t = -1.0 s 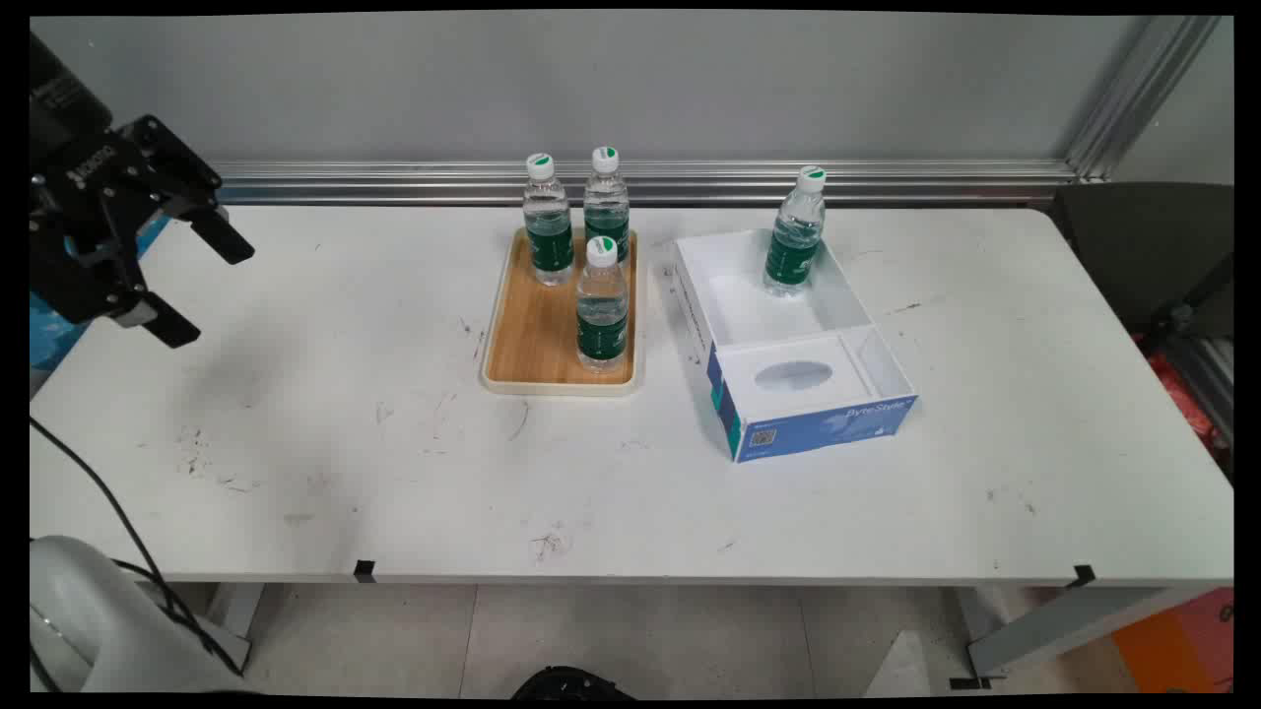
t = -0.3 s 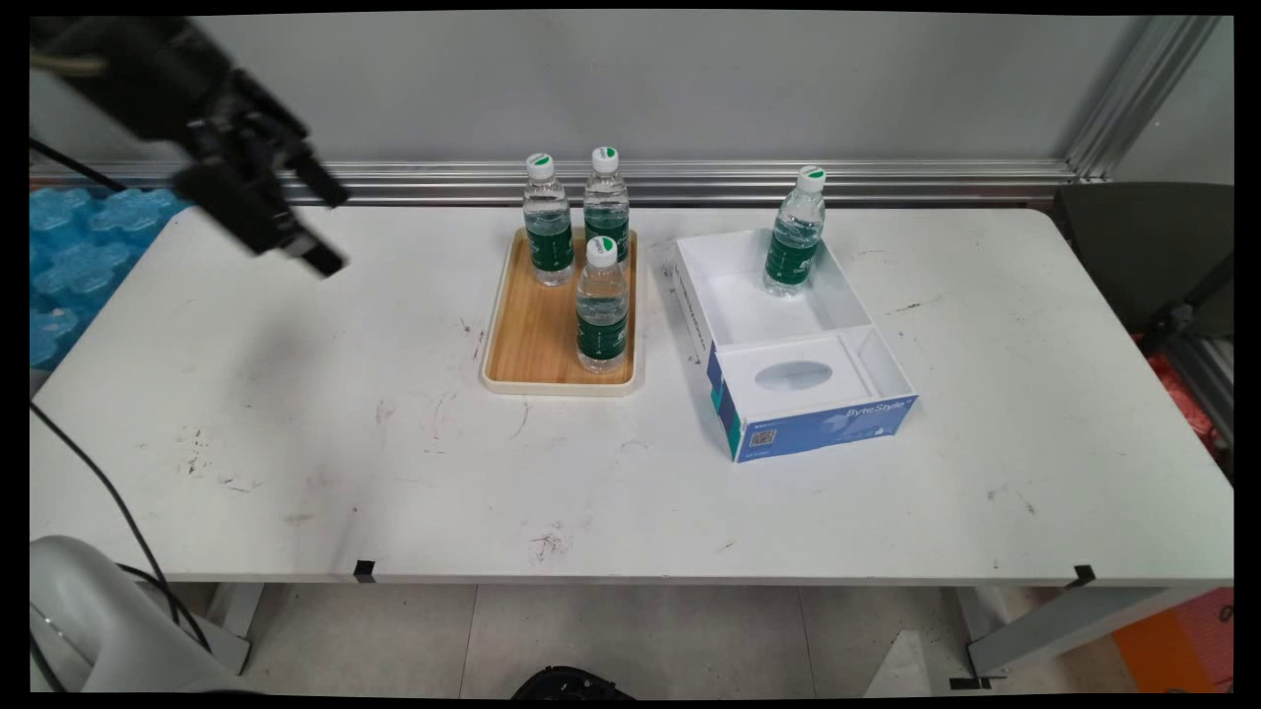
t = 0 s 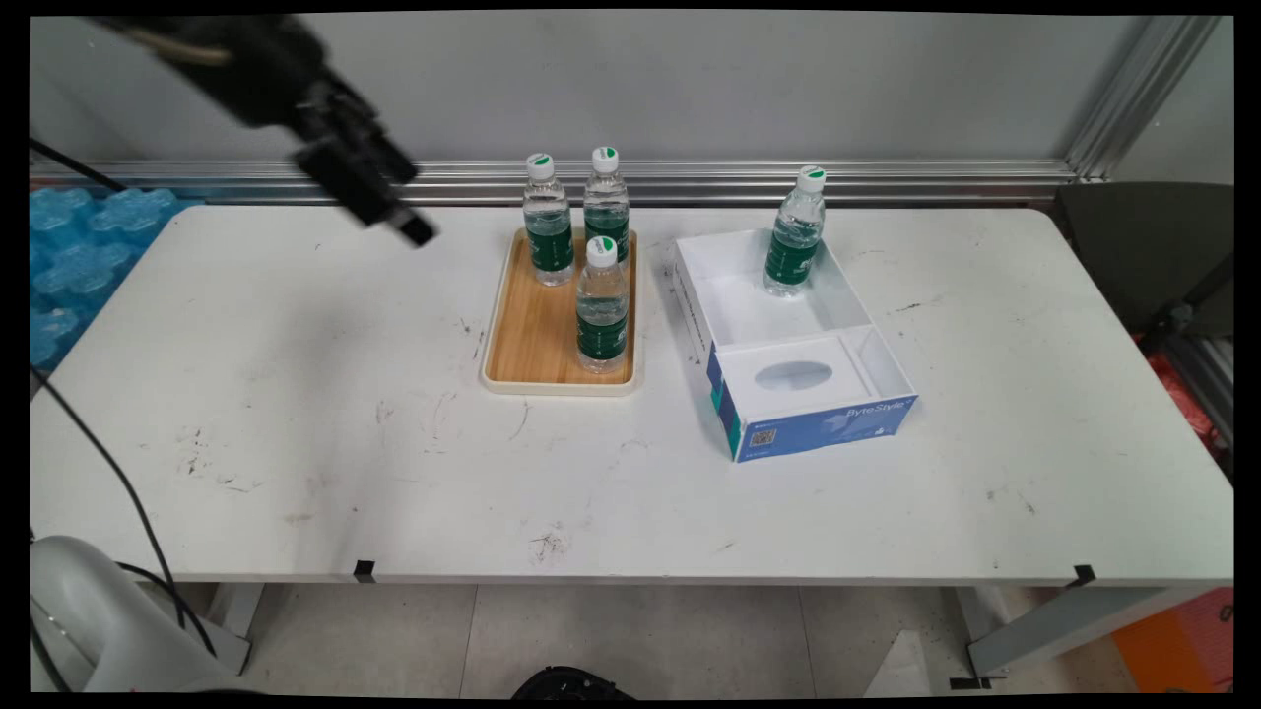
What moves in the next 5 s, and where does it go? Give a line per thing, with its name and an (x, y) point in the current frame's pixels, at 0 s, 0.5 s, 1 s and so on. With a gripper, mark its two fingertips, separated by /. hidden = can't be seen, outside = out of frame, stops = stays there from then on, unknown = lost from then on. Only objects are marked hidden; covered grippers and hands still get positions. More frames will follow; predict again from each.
water bottle with green label: (796, 234) (796, 234) (796, 234) (796, 234) (796, 234) (795, 234) (796, 218) (798, 188) (801, 158) (763, 117) (659, 102)
black robot gripper: (428, 238)/(410, 175) (591, 204)/(562, 156) (707, 199)/(682, 156) (758, 208)/(741, 169) (798, 221)/(785, 184) (817, 231)/(806, 197) (827, 219)/(818, 187) (831, 188)/(822, 158) (834, 156)/(826, 128) (798, 114)/(790, 83) (692, 97)/(683, 64)

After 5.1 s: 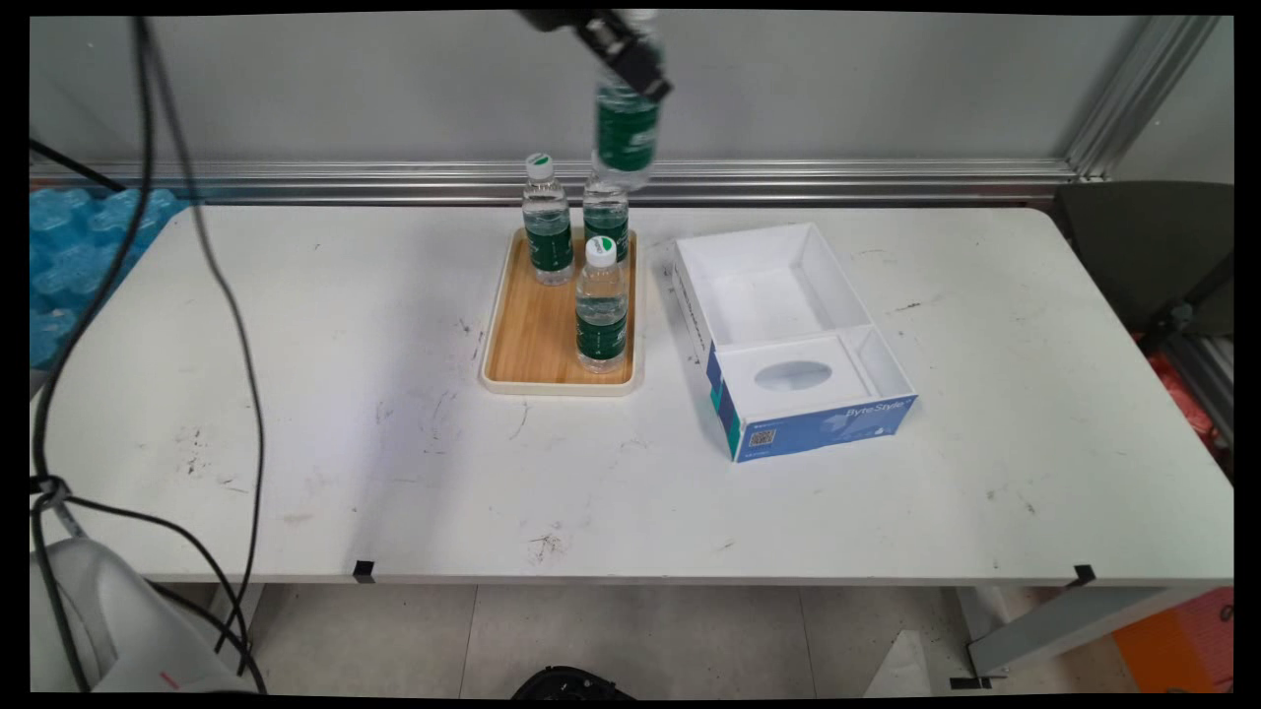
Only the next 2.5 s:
water bottle with green label: (628, 100) (573, 143) (517, 186) (508, 232) (527, 268) (536, 284)
black robot gripper: (660, 95)/(650, 61) (599, 140)/(594, 106) (539, 186)/(539, 151) (524, 235)/(530, 199) (542, 273)/(549, 238) (552, 292)/(559, 258)

